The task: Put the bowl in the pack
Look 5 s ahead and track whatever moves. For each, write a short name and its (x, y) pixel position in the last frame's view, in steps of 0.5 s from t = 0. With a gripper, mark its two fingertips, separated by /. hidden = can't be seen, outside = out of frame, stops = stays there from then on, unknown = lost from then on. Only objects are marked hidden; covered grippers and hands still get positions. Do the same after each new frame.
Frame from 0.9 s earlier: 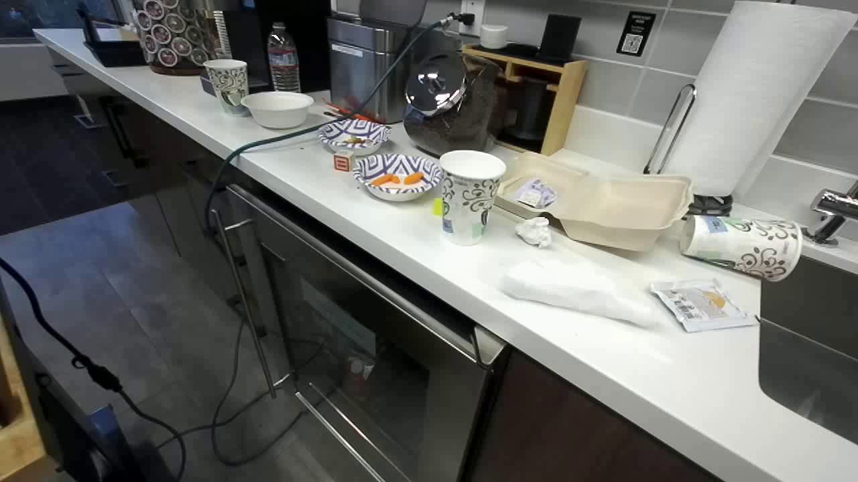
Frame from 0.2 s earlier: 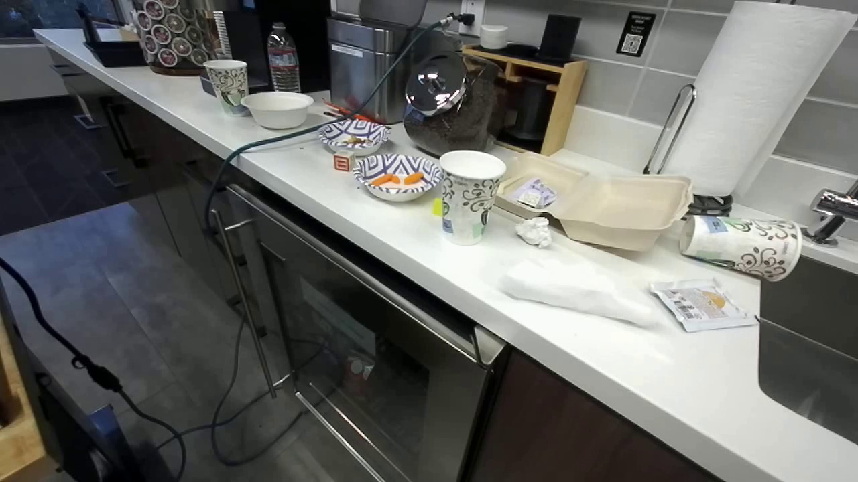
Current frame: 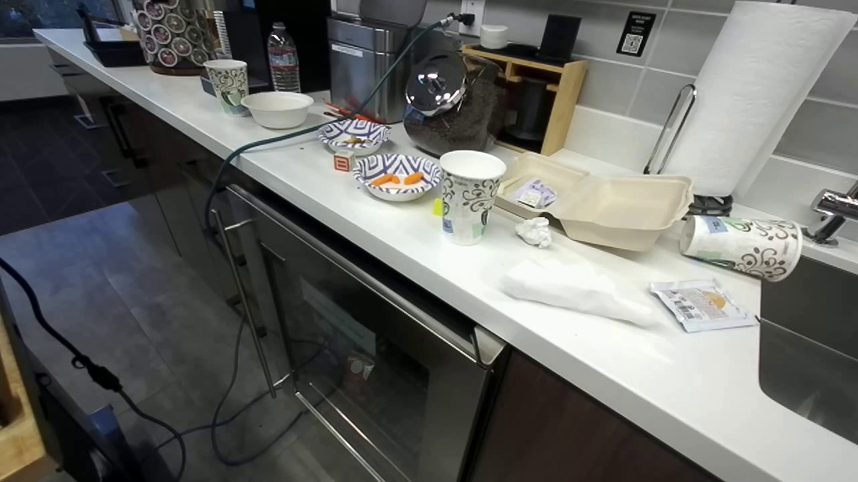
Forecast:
white bowl: (277, 110) (277, 110) (277, 110) (277, 110) (277, 110) (277, 92) (277, 62) (290, 38) (314, 30) (384, 33) (483, 40)
gripper: (163, 6)/(150, 1) (233, 66)/(234, 51) (250, 73)/(252, 58) (266, 108)/(268, 92) (273, 120)/(273, 108) (279, 112)/(279, 110) (277, 71)/(277, 68) (275, 28)/(276, 24) (268, 23)/(270, 19) (365, 6)/(368, 2) (444, 34)/(448, 30)

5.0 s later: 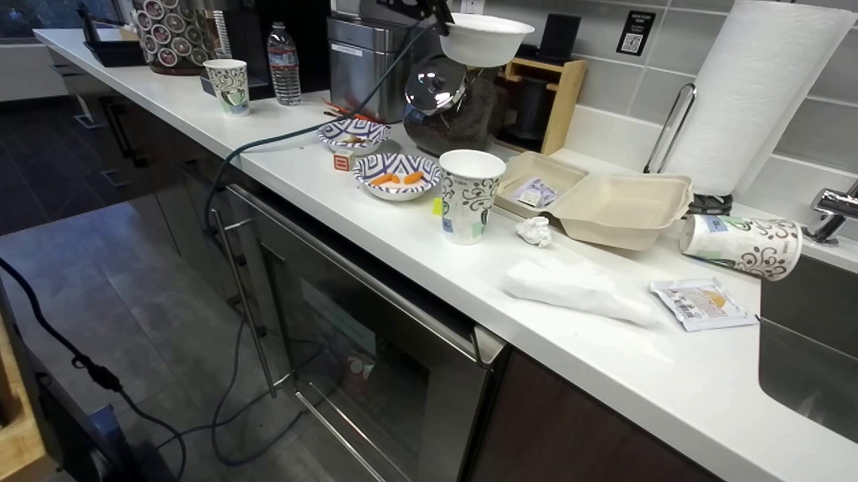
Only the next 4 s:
white bowl: (483, 40) (505, 83) (528, 125) (549, 164) (546, 159) (541, 161) (536, 166) stops
gripper: (444, 34)/(448, 30) (467, 57)/(471, 53) (498, 121)/(502, 118) (512, 163)/(516, 160) (513, 158)/(518, 155) (510, 155)/(514, 152) (496, 163)/(520, 148) (462, 128)/(508, 102) (351, 99)/(400, 78)

